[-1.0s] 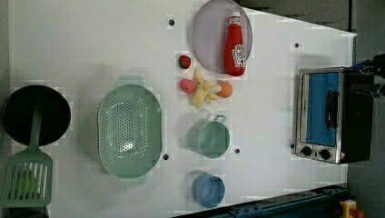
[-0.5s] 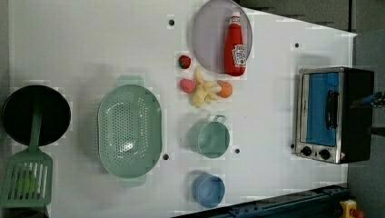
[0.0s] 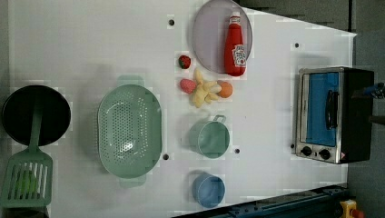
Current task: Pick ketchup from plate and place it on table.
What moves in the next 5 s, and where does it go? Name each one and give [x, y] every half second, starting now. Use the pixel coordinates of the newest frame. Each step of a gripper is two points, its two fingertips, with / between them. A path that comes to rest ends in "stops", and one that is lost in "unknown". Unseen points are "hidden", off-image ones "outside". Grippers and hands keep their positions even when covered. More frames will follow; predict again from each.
red ketchup bottle: [235, 46] [235, 46] [235, 46] [235, 46] [235, 46] [232, 45] [231, 43] [241, 43] [257, 44] [321, 38] [314, 82]
black robot gripper: [352, 95]/[369, 119] [311, 85]/[330, 104] [277, 76]/[297, 89] [256, 68]/[275, 75] [240, 60]/[256, 63] [226, 58]/[239, 59] [220, 59]/[229, 59] [229, 58]/[237, 59] [245, 59]/[253, 61] [303, 56]/[313, 59] [296, 97]/[306, 100]

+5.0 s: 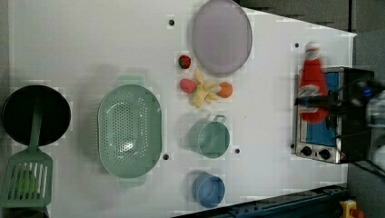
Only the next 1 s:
red ketchup bottle: [313, 86] [276, 100] [255, 107]
black robot gripper: [295, 101]/[305, 104] [262, 113]/[271, 114] [248, 114]/[260, 119]

